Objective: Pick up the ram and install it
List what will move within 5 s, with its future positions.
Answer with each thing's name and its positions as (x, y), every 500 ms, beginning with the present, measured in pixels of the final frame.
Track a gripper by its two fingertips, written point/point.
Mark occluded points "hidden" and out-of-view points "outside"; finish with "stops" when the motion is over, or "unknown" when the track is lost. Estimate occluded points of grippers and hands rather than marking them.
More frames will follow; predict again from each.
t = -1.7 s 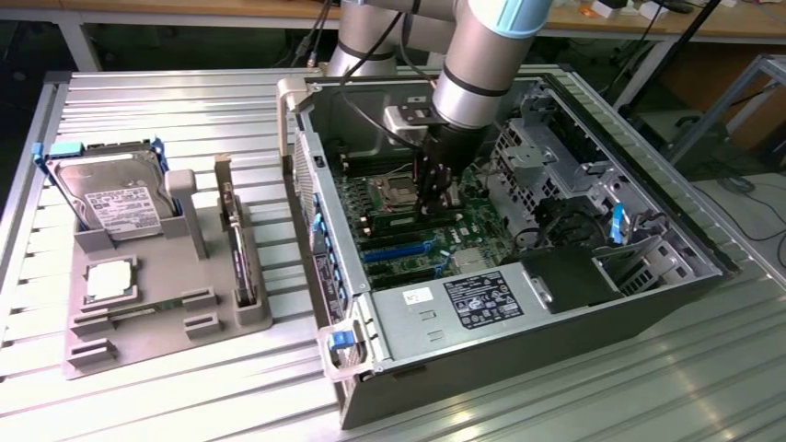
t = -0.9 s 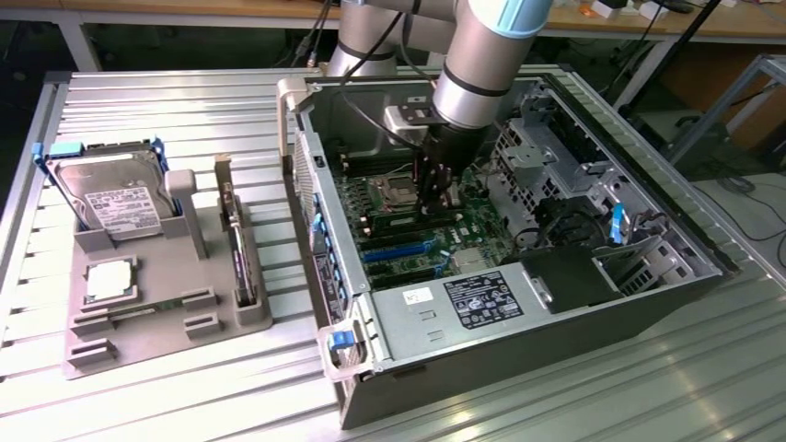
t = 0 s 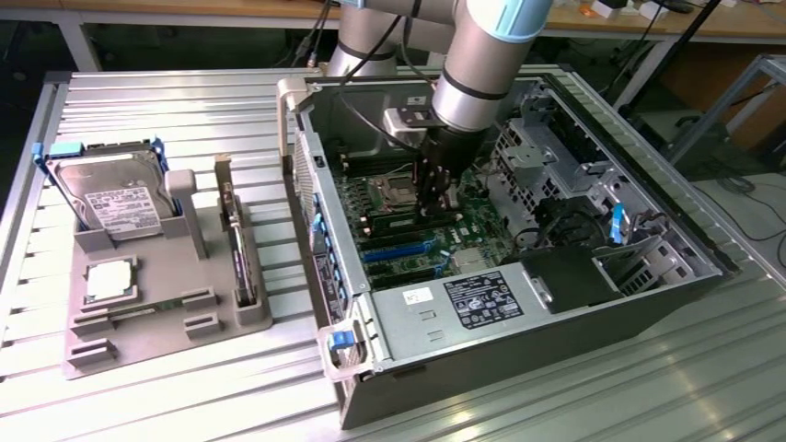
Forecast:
gripper: (418, 218)/(419, 220) (418, 218)/(419, 221) (421, 205)/(424, 211) (427, 192)/(427, 192) (428, 191)/(428, 191) (434, 191)/(434, 191) (438, 193)/(438, 194) (452, 200)/(453, 200) (459, 211)/(460, 211) stops

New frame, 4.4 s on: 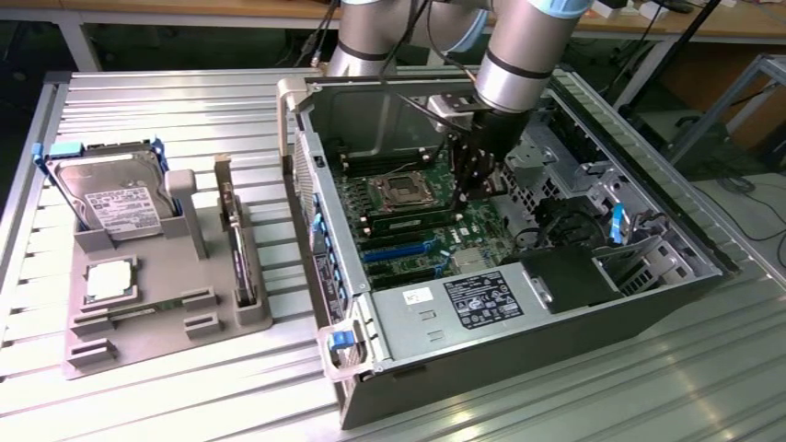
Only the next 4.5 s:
gripper: (457, 207)/(457, 207) (454, 209)/(454, 209) (454, 209)/(454, 210) (442, 205)/(442, 205) (423, 207)/(423, 207) (393, 212)/(394, 212) (382, 216)/(383, 216) (381, 222)/(381, 223) (393, 214)/(393, 214) (420, 211)/(420, 212)

